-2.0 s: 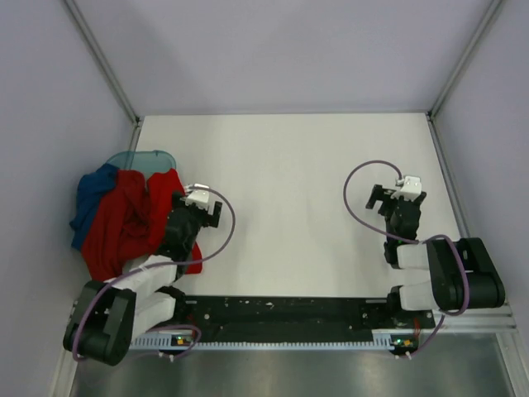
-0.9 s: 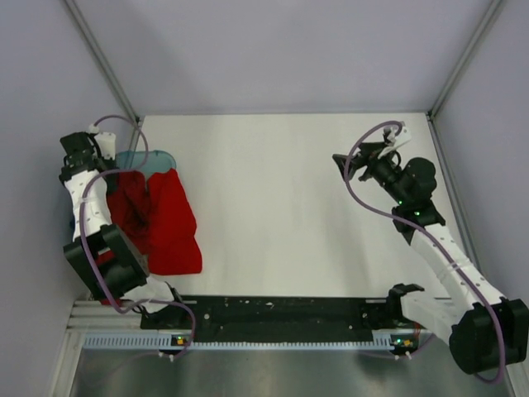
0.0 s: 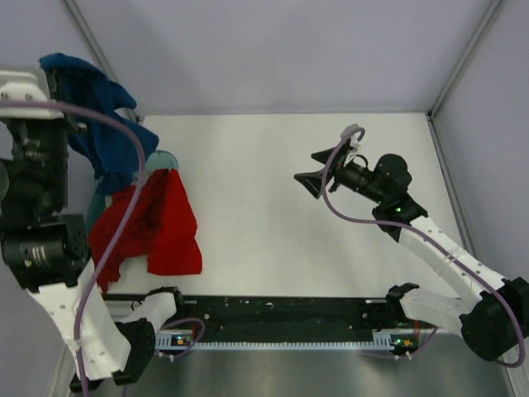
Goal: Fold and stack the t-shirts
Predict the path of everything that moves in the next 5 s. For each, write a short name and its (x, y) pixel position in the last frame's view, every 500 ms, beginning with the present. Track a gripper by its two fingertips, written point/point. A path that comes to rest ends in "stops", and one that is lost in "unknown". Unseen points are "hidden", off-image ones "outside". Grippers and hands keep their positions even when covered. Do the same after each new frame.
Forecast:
blue t-shirt with cartoon print: (101, 124) (243, 216) (252, 227) (254, 226) (264, 221) (282, 206) (296, 188) (280, 199) (278, 213) (285, 202) (285, 202)
robot's left gripper: (55, 59)/(55, 59) (272, 168)/(272, 168) (273, 165)/(289, 189) (181, 187)/(204, 203) (195, 189)/(212, 203) (225, 208)/(227, 211) (197, 160)/(197, 160) (131, 150)/(131, 150) (186, 140)/(201, 149) (228, 181)/(239, 197) (229, 245)/(234, 262)
robot's right gripper: (295, 174)/(312, 155) (308, 166)/(329, 151) (335, 180)/(357, 177) (317, 216)/(321, 215) (335, 184)/(335, 184) (338, 179)/(339, 179) (375, 138)/(376, 138) (410, 151)/(410, 150) (333, 142)/(349, 140) (347, 192)/(366, 191) (341, 246)/(360, 245)

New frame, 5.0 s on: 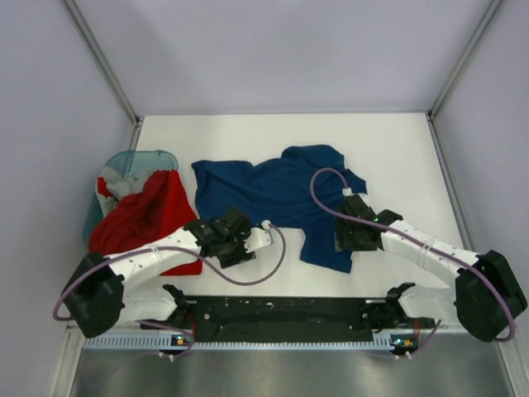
blue t-shirt with cartoon print: (285, 202) (285, 202) (294, 180) (323, 203) (331, 253) (322, 265) (323, 263) (320, 235) (296, 144) (279, 159) (271, 165)
robot's left gripper: (230, 244)/(234, 261) (233, 249)/(233, 249) (187, 159)/(187, 159) (139, 144)/(139, 144) (225, 261)/(222, 280) (250, 232)/(253, 245) (262, 250)/(262, 254) (258, 208)/(258, 208) (198, 103)/(198, 103) (221, 231)/(222, 241) (224, 220)/(227, 227)
robot's right gripper: (340, 247)/(360, 247) (342, 255)/(342, 255) (406, 125)/(407, 125) (479, 107)/(480, 107) (376, 161)/(377, 161) (371, 184)/(371, 184) (371, 180)/(372, 180) (373, 130)/(373, 130) (386, 63)/(387, 63) (355, 199)/(355, 199) (358, 196)/(358, 196)

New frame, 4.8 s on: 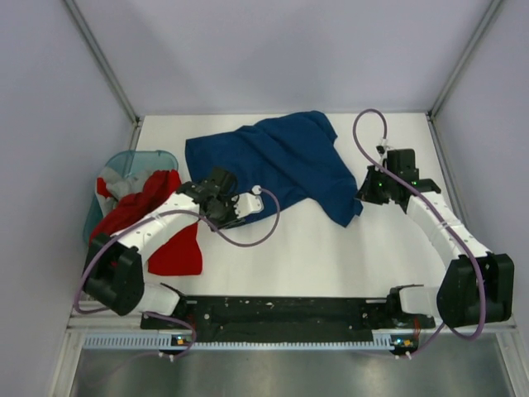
blue t-shirt with cartoon print: (271, 165) (271, 165) (272, 165) (274, 164) (274, 171) (274, 174) (274, 174) (286, 167) (291, 168) (290, 184) (304, 130)
robot's left gripper: (221, 220)/(224, 228) (227, 214)/(229, 218) (229, 221)/(229, 221) (227, 204)/(227, 204) (233, 244)/(233, 244) (231, 243)/(231, 244) (230, 240)/(230, 240) (212, 195)/(212, 195) (126, 120)/(126, 120) (118, 118)/(118, 118) (183, 47)/(183, 47)
robot's right gripper: (357, 196)/(357, 197) (358, 195)/(358, 195) (360, 195)/(360, 195) (366, 186)/(366, 186) (366, 187)/(366, 187) (366, 187)/(367, 187) (367, 187)/(367, 187) (379, 176)/(379, 176) (462, 113)/(462, 113) (435, 95)/(436, 95) (438, 4)/(438, 4)

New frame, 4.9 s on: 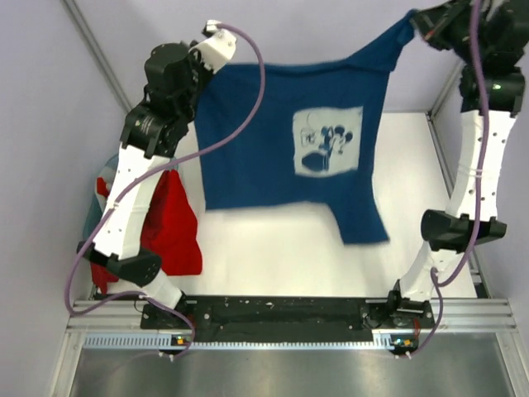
blue t-shirt with cartoon print: (298, 136) (343, 86) (312, 164) (293, 209) (293, 201) (294, 198) (294, 195) (298, 184) (300, 166) (305, 147) (318, 95)
robot's left gripper: (184, 61)/(184, 61) (189, 75)/(189, 75) (188, 224)/(188, 224) (191, 233)/(191, 233) (192, 209)/(192, 209) (192, 209)/(192, 209) (195, 204)/(195, 204) (199, 183)/(199, 183) (178, 136)/(178, 136) (153, 90)/(153, 90) (192, 31)/(192, 31)
robot's right gripper: (414, 13)/(414, 13) (436, 71)/(436, 72) (363, 245)/(363, 245) (362, 234)/(362, 235) (365, 210)/(365, 210) (361, 204)/(361, 204) (363, 193)/(363, 193) (376, 174)/(376, 175) (408, 128)/(408, 128) (452, 71)/(453, 71) (436, 15)/(436, 15)

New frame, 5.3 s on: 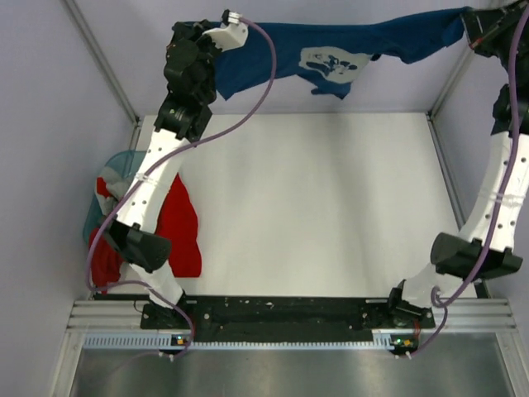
blue t-shirt with cartoon print: (322, 50) (312, 155) (302, 186) (302, 190) (302, 189) (302, 188) (302, 186) (302, 184) stops
robot's left gripper: (178, 25)/(178, 25) (200, 177)/(200, 177) (195, 233)/(195, 233) (198, 221)/(198, 221) (199, 212)/(199, 212) (198, 197)/(201, 201) (211, 197)/(216, 205) (204, 214)/(208, 221) (203, 212)/(207, 220) (201, 217)/(207, 228) (204, 225)/(207, 234)
robot's right gripper: (464, 11)/(465, 12) (399, 192)/(400, 192) (376, 221)/(376, 221) (373, 204)/(373, 204) (372, 199)/(372, 200) (372, 200)/(373, 200) (371, 195)/(372, 196) (368, 183)/(368, 183) (364, 177)/(366, 178) (385, 183)/(401, 191) (380, 219)/(391, 231)

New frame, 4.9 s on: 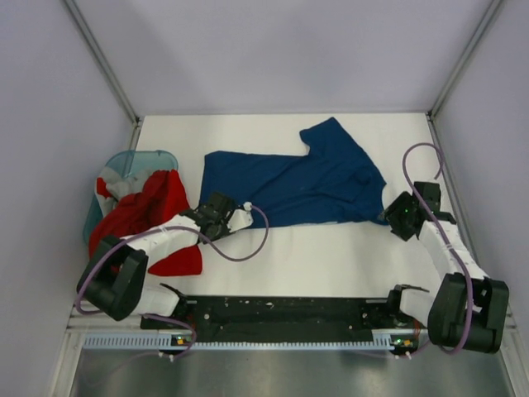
blue t-shirt with cartoon print: (299, 182) (299, 182) (299, 183) (303, 199) (312, 212) (316, 216) stops
robot's left gripper: (205, 224)/(208, 234) (205, 226)/(205, 226) (203, 225)/(203, 225) (204, 242)/(204, 242) (210, 258)/(212, 267) (222, 229)/(226, 243) (321, 205)/(322, 215) (365, 226)/(366, 236) (373, 231)/(373, 236) (377, 229)/(377, 229) (376, 228)/(377, 231)
robot's right gripper: (380, 218)/(392, 229) (390, 218)/(395, 226) (391, 222)/(391, 223) (405, 234)/(405, 234) (420, 249)/(421, 256) (438, 221)/(442, 234) (394, 229)/(394, 230) (401, 234)/(401, 234) stops

